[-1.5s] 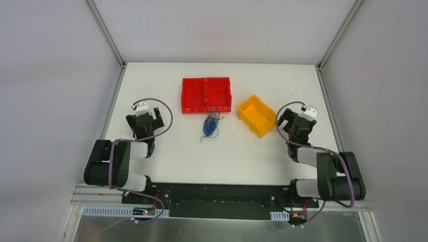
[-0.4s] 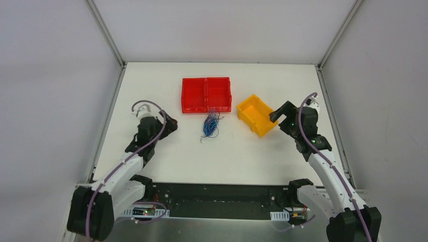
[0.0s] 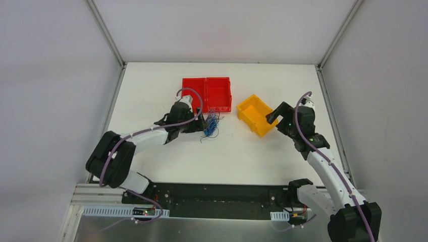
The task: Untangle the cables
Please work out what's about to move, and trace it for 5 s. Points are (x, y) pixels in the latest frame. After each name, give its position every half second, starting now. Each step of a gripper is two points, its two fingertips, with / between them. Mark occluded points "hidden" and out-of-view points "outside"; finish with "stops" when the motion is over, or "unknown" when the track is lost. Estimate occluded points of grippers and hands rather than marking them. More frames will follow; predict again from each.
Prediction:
tangled blue, purple and black cable bundle: (211, 125) (214, 125) (218, 126) (217, 126) (202, 126) (195, 131) (213, 135) (222, 135) (233, 134) (229, 142) (226, 142)
thin blue cable: (211, 126) (213, 126) (216, 127) (216, 127) (201, 127) (193, 132) (211, 136) (210, 136) (204, 133) (208, 137) (216, 141)
robot's left gripper: (195, 126)/(207, 125) (214, 129)/(214, 129) (215, 134)/(215, 134) (215, 130)/(215, 130) (187, 128)/(188, 127) (185, 135)/(185, 135) (205, 136)/(205, 136) (208, 135)/(208, 135) (181, 129)/(181, 129) (187, 132)/(187, 132) (205, 134)/(205, 134)
robot's right gripper: (267, 116)/(281, 125) (254, 123)/(268, 128) (227, 136)/(238, 137) (221, 137)/(222, 137) (250, 130)/(250, 130) (250, 135)/(257, 137) (227, 138)/(237, 138) (227, 134)/(227, 134) (255, 131)/(255, 131) (242, 136)/(250, 138) (224, 140)/(236, 137)

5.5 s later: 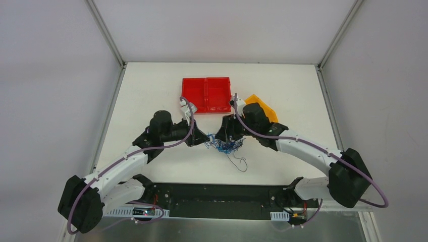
tangled blue, purple and black cable bundle: (225, 144) (225, 142) (226, 141) (227, 141) (227, 141) (227, 141) (227, 141) (234, 141) (240, 140) stops
thin blue cable: (218, 142) (216, 142) (220, 141) (222, 141) (222, 141) (222, 141) (212, 138) (197, 133) (195, 134) (204, 140) (211, 143)
robot's left gripper: (210, 138)/(210, 138) (204, 133)/(206, 134) (190, 130)/(202, 133) (205, 132)/(215, 126) (207, 137)/(212, 130) (214, 133)/(214, 133) (186, 122)/(186, 122) (153, 123)/(153, 123) (145, 122)/(145, 122) (183, 126)/(183, 126) (194, 134)/(204, 136)
robot's right gripper: (215, 137)/(224, 133) (217, 132)/(217, 132) (226, 134)/(226, 134) (226, 137)/(226, 137) (226, 138)/(226, 138) (225, 138)/(225, 138) (230, 140)/(230, 140) (248, 136)/(248, 136) (253, 138)/(253, 138) (249, 139)/(249, 139) (247, 138)/(247, 138)

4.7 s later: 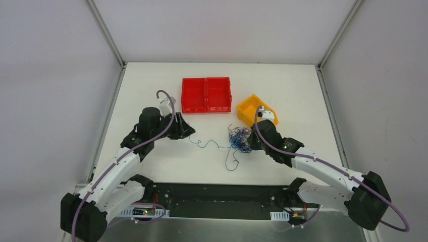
thin blue cable: (209, 142) (214, 143) (215, 144) (221, 143) (204, 142) (186, 142) (169, 141) (172, 139) (174, 138) (177, 134) (179, 130)
robot's left gripper: (190, 130)/(195, 130) (196, 136)/(209, 140) (203, 133)/(215, 142) (217, 137)/(225, 150) (225, 144)/(225, 144) (192, 130)/(192, 130) (176, 134)/(176, 134) (153, 140)/(171, 130) (148, 158)/(159, 142) (166, 145)/(178, 133) (170, 140)/(185, 131)
robot's right gripper: (248, 139)/(248, 139) (247, 138)/(247, 138) (246, 138)/(246, 138) (245, 139)/(245, 139) (245, 138)/(245, 138) (252, 139)/(252, 139) (249, 139)/(253, 140) (242, 139)/(253, 140) (240, 139)/(250, 139) stops

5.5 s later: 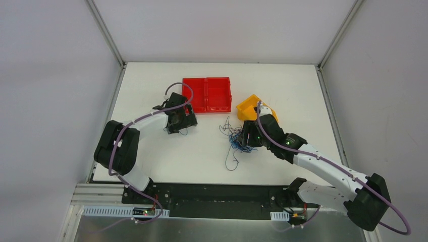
thin blue cable: (181, 125) (186, 124) (185, 124) (179, 126) (179, 126) (184, 106) (187, 93) (190, 97) (192, 103) (194, 96) (194, 101)
robot's left gripper: (179, 130)/(196, 124) (185, 121)/(202, 117) (187, 120)/(202, 117) (191, 119)/(191, 119) (186, 106)/(186, 106) (189, 83)/(189, 83) (195, 66)/(195, 66) (200, 79)/(200, 79) (199, 98)/(199, 98) (202, 81)/(202, 81) (198, 94)/(198, 94)

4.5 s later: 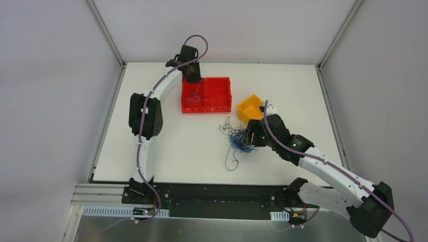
tangled blue, purple and black cable bundle: (239, 140) (239, 140) (239, 140) (239, 140) (239, 140) (239, 140) (239, 140) (239, 140) (238, 140) (234, 142) (228, 144)
robot's left gripper: (201, 82)/(201, 82) (198, 94)/(198, 94) (195, 88)/(201, 87) (194, 89)/(205, 88) (201, 124)/(216, 127) (221, 139)/(234, 142) (228, 141)/(237, 142) (229, 153)/(238, 154) (230, 156)/(230, 156) (213, 147)/(213, 147) (207, 148)/(207, 148)
robot's right gripper: (242, 137)/(252, 137) (243, 137)/(253, 137) (243, 138)/(254, 138) (245, 140)/(256, 140) (247, 138)/(258, 139) (255, 139)/(265, 141) (256, 140)/(266, 142) (254, 141)/(265, 143) (252, 142)/(262, 144) (244, 140)/(254, 140) (231, 141)/(240, 141)

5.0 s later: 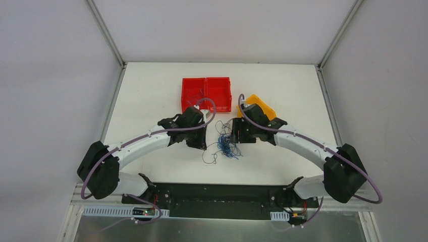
tangled blue, purple and black cable bundle: (227, 144) (227, 144) (221, 142) (190, 135) (212, 145) (229, 145) (224, 142) (220, 141) (217, 141) (220, 139) (226, 137)
robot's left gripper: (207, 148)/(207, 148) (206, 148)/(206, 148) (185, 138)/(185, 138) (174, 134)/(174, 134) (212, 134)/(212, 134) (230, 120)/(230, 120) (223, 135)/(223, 135) (218, 130)/(218, 130) (209, 130)/(209, 130) (203, 128)/(203, 128) (171, 128)/(171, 128)
robot's right gripper: (230, 141)/(239, 141) (224, 144)/(233, 143) (245, 144)/(249, 145) (256, 139)/(265, 143) (246, 134)/(255, 138) (255, 129)/(264, 133) (245, 136)/(254, 138) (230, 139)/(238, 139) (221, 137)/(230, 137) (228, 137)/(228, 137) (269, 134)/(269, 134)

